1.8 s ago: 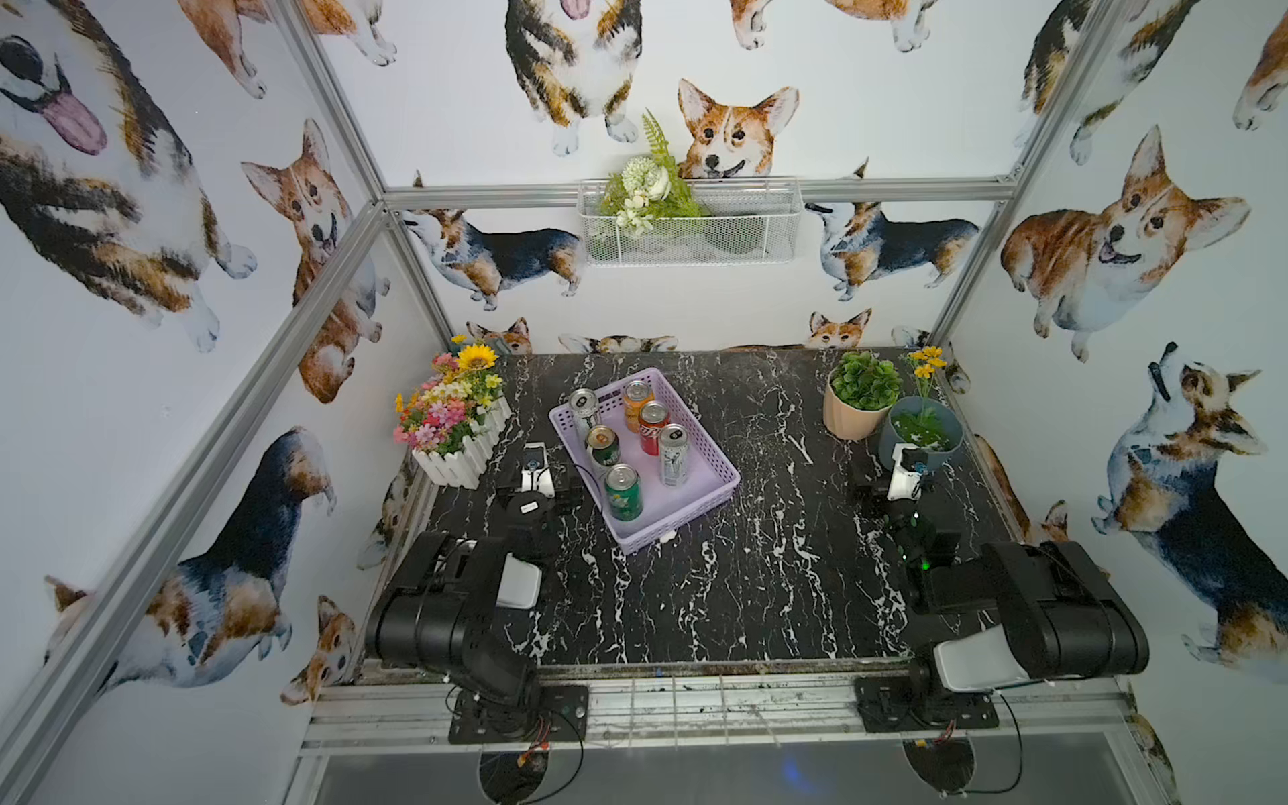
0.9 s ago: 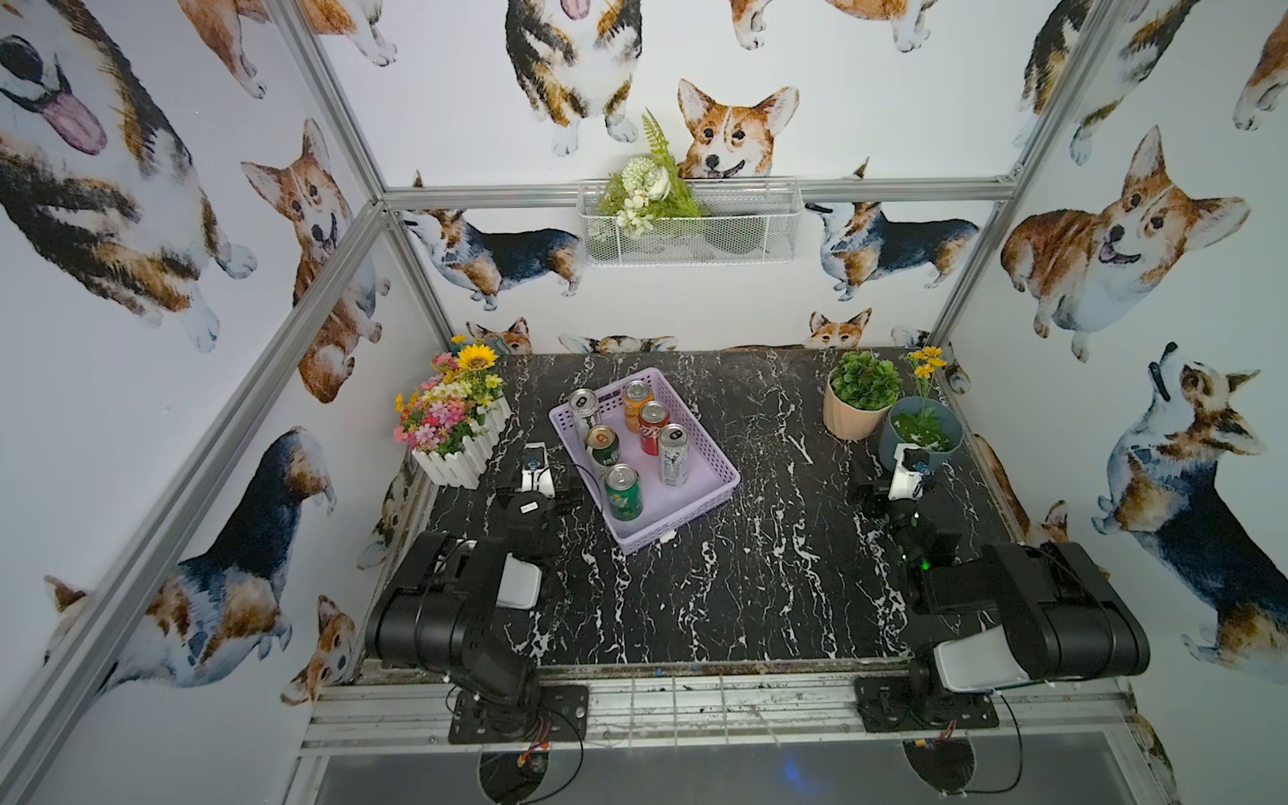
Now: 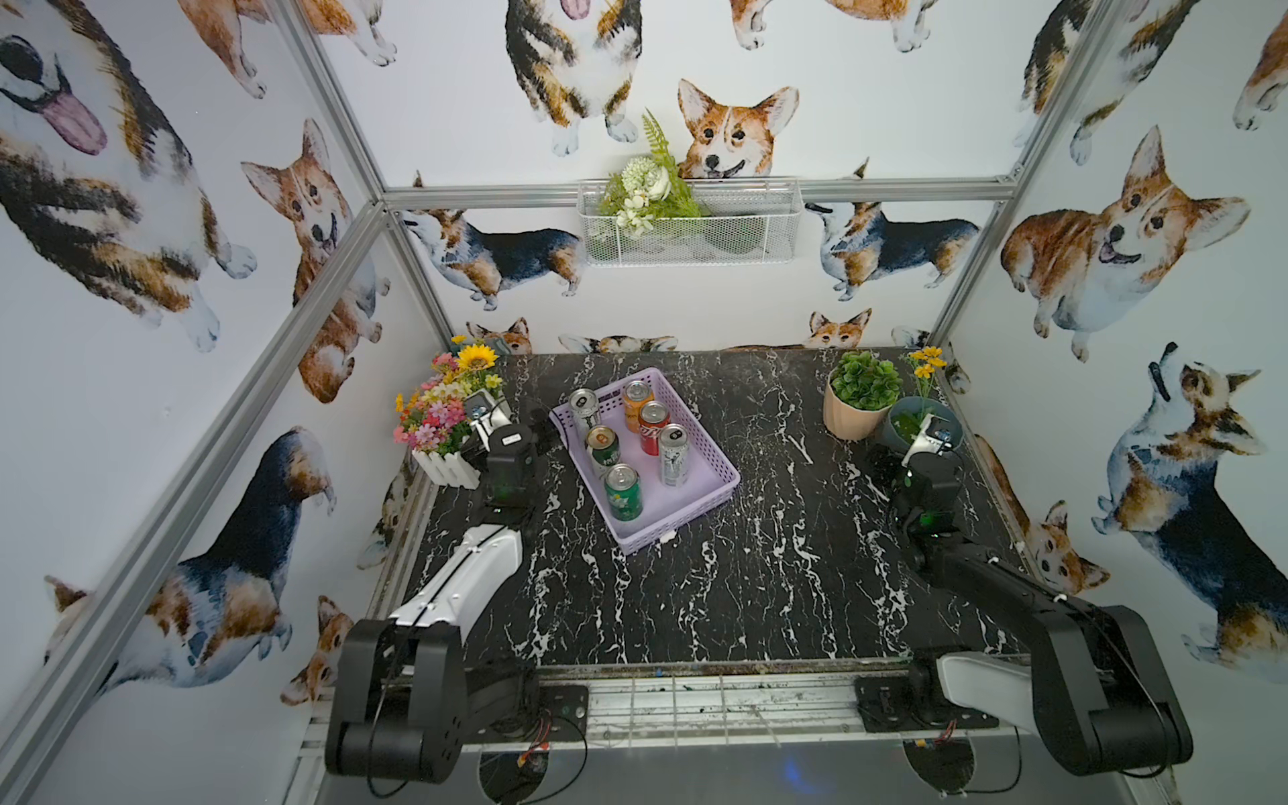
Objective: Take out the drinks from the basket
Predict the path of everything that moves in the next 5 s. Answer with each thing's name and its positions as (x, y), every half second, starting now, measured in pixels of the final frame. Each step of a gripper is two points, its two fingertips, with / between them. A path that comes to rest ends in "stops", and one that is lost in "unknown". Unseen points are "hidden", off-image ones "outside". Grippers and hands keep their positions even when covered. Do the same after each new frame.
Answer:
silver drink can: (672, 455) (672, 455) (672, 455) (672, 455) (672, 455) (672, 455) (672, 455) (676, 433) (708, 407) (790, 442) (807, 463)
robot's left gripper: (482, 429)/(529, 403) (489, 439)/(524, 401) (572, 407)/(614, 385) (571, 428)/(616, 411) (564, 442)/(611, 426) (564, 447)/(611, 431) (566, 450)/(612, 434) (567, 450)/(613, 434) (570, 447)/(616, 432) (580, 448)/(625, 434) (588, 454)/(632, 443)
robot's right gripper: (878, 432)/(927, 449) (894, 448)/(928, 482) (781, 412)/(819, 424) (663, 422)/(702, 410) (649, 446)/(682, 431) (658, 454)/(686, 442) (656, 446)/(684, 434) (656, 442)/(676, 433) (698, 370)/(722, 364) (797, 428)/(822, 428) (804, 438)/(830, 441)

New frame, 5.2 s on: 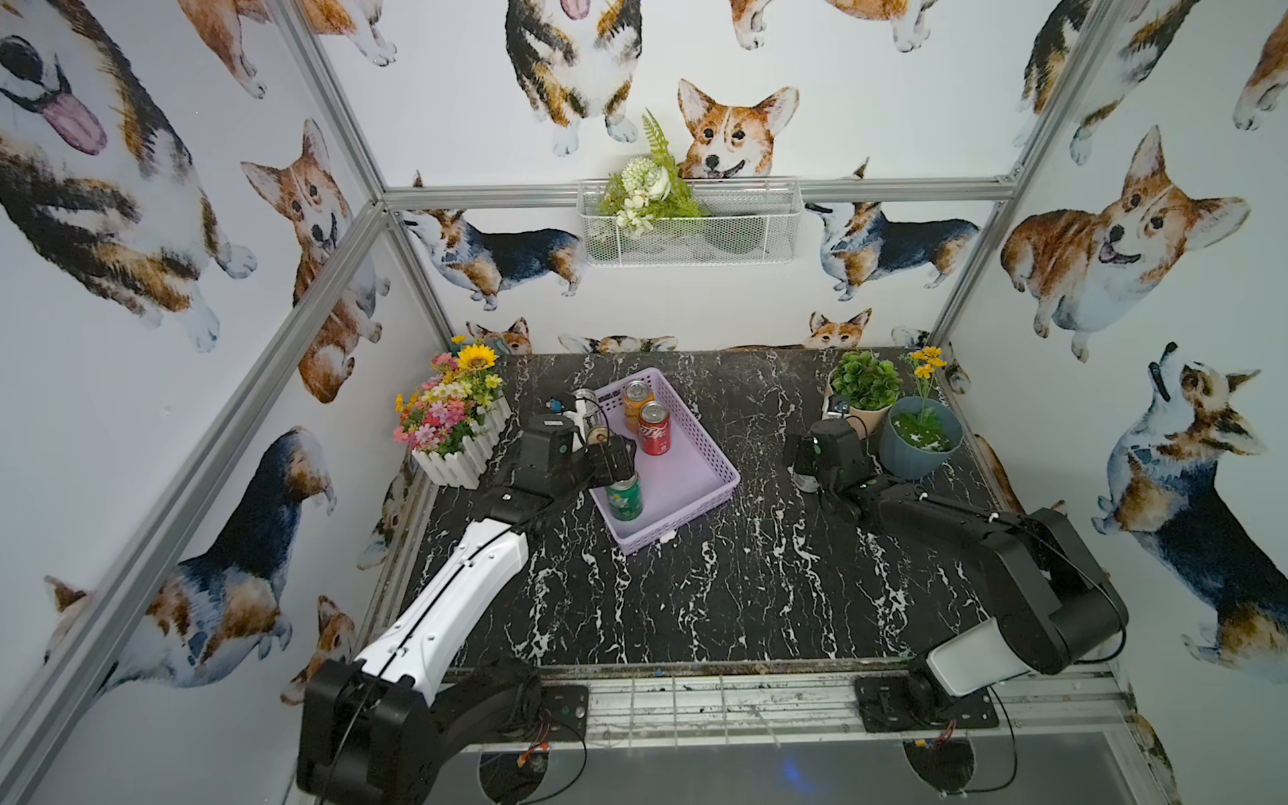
green soda can: (624, 491) (624, 491) (624, 491) (624, 491) (628, 491) (689, 467) (765, 437) stops
robot's left gripper: (589, 455)/(634, 444) (614, 472)/(660, 470) (599, 487)/(645, 484) (604, 485)/(646, 479) (612, 484)/(640, 481) (644, 450)/(678, 450) (753, 419)/(784, 424) (759, 436)/(789, 444) (747, 420)/(793, 433) (666, 404)/(717, 404) (562, 437)/(611, 423)
robot's right gripper: (792, 435)/(840, 441) (806, 403)/(855, 412) (806, 402)/(855, 412) (808, 405)/(857, 415) (810, 406)/(860, 416) (810, 406)/(860, 416) (831, 400)/(882, 416) (854, 402)/(906, 421) stops

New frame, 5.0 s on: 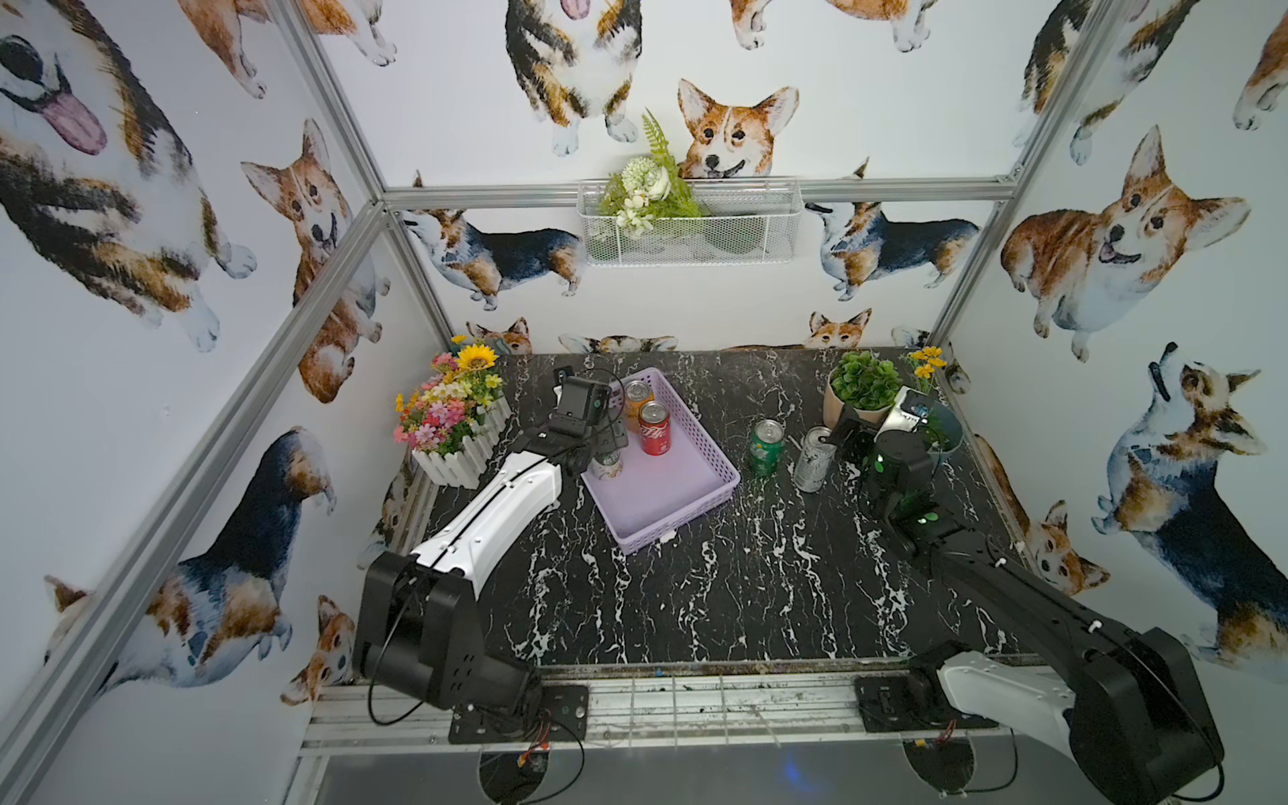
tall white drink can: hidden hidden hidden hidden hidden hidden (666, 378) (698, 392) (740, 412) stops
robot's left gripper: (562, 437)/(611, 423) (563, 416)/(608, 403) (568, 413)/(612, 402) (570, 413)/(614, 403) (571, 413)/(602, 407) (572, 411)/(601, 406) (594, 372)/(622, 370) (726, 370)/(753, 374) (733, 394)/(758, 398) stops

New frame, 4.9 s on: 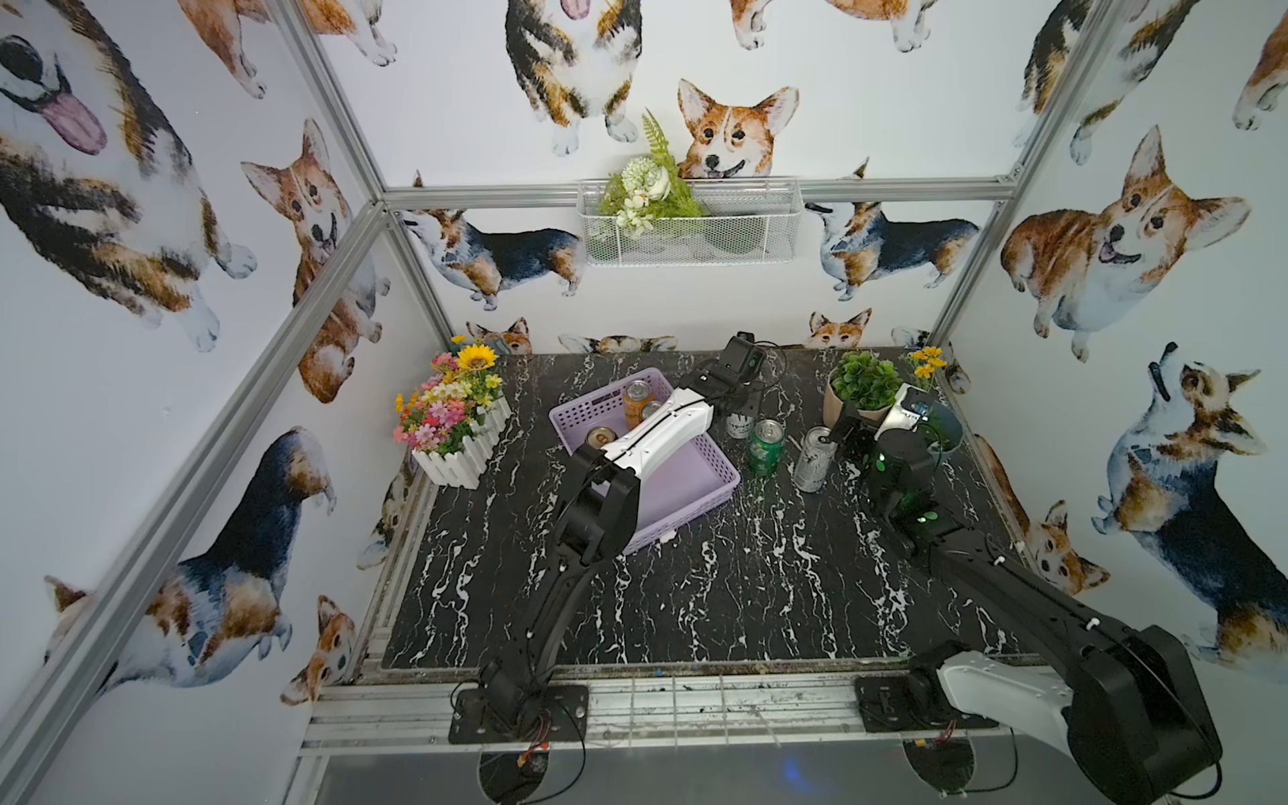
tall white drink can: (741, 411) (737, 417) (737, 413) (737, 410) (739, 415) (735, 400) (739, 384) stops
robot's left gripper: (732, 391)/(757, 395) (730, 400)/(755, 405) (728, 397)/(753, 403) (729, 393)/(754, 399) (708, 404)/(751, 415) (710, 391)/(754, 399) (716, 355)/(761, 357) (711, 375)/(752, 374) (703, 382)/(745, 382) (673, 387)/(721, 387) (641, 402)/(692, 397)
robot's right gripper: (848, 402)/(899, 419) (848, 404)/(898, 420) (846, 406)/(897, 422) (845, 406)/(895, 422) (844, 404)/(895, 419) (841, 405)/(890, 420) (824, 387)/(872, 401) (813, 379)/(860, 392) (770, 344)/(814, 356) (754, 339)/(790, 350) (737, 353)/(771, 365)

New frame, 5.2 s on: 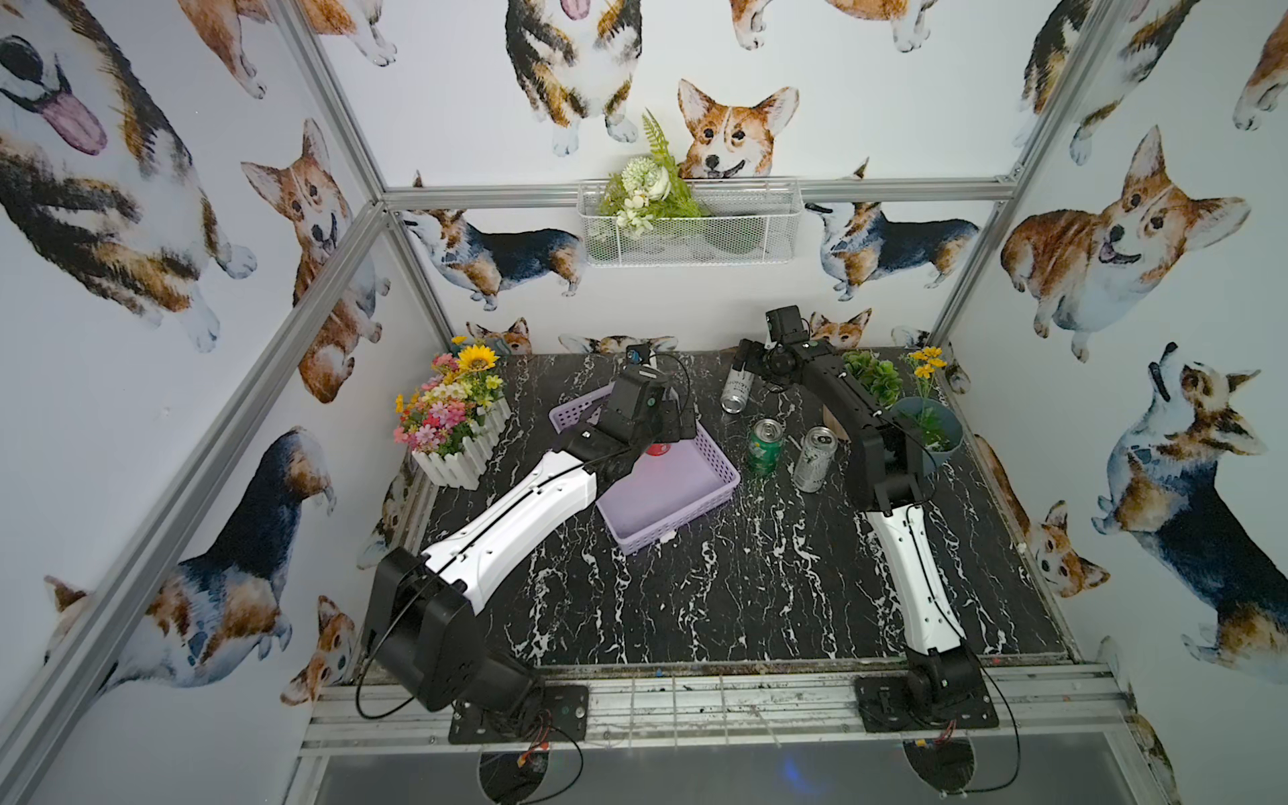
tall white drink can: (739, 382) (739, 384) (754, 390) (759, 386) (761, 356) (750, 370) (733, 402) (716, 433) (728, 437) (754, 456) (779, 497)
robot's left gripper: (638, 408)/(689, 404) (631, 414)/(683, 411) (628, 417)/(680, 414) (629, 421)/(681, 419) (628, 424)/(673, 416) (660, 399)/(687, 390) (704, 412)/(725, 405) (711, 408)/(723, 404) (728, 409)/(745, 407) (765, 443)/(789, 453) (777, 488)/(801, 507)
robot's right gripper: (734, 359)/(767, 371) (730, 370)/(762, 376) (743, 377)/(774, 380) (752, 381)/(767, 383) (750, 347)/(769, 348) (735, 378)/(752, 371) (712, 431)/(727, 422) (699, 436)/(713, 426) (707, 440)/(739, 424) (843, 387)/(892, 398) (858, 370)/(906, 387)

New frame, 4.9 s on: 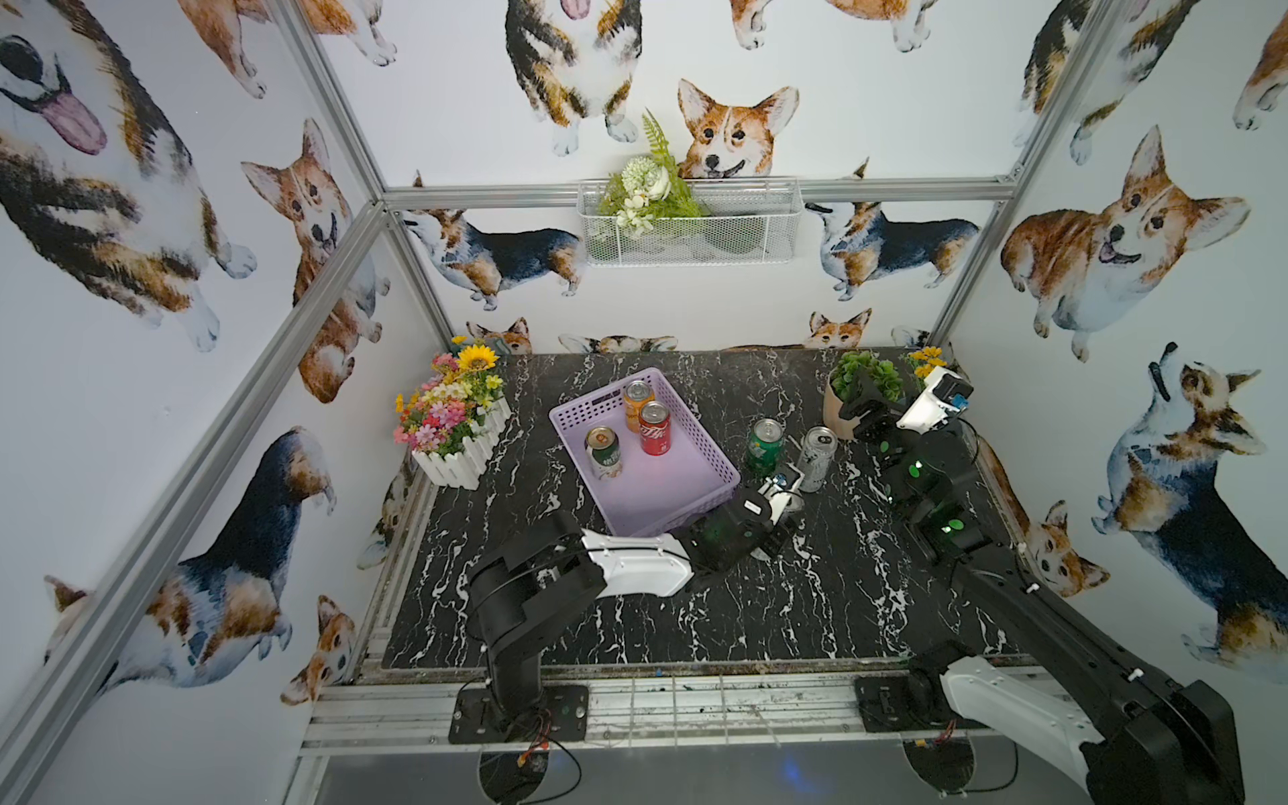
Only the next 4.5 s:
tall white drink can: (779, 497) (777, 497) (772, 499) (761, 525) stops
green can with gold top: (604, 451) (604, 451) (604, 451) (604, 451) hidden (604, 451) (604, 451) (611, 446) (652, 447) (697, 544)
robot's left gripper: (778, 491)/(802, 511) (771, 486)/(796, 504) (763, 473)/(809, 503) (755, 469)/(801, 500) (631, 392)/(681, 390) (581, 437)/(626, 429) (587, 443)/(625, 439) (592, 442)/(622, 440) (643, 417)/(678, 421) (690, 515)/(722, 533)
robot's right gripper: (859, 372)/(907, 389) (852, 367)/(901, 382) (829, 369)/(876, 379) (815, 387)/(860, 397) (810, 390)/(855, 400) (811, 389)/(856, 400) (813, 391)/(858, 401) (814, 391)/(859, 401) (818, 387)/(863, 398) (822, 385)/(868, 397)

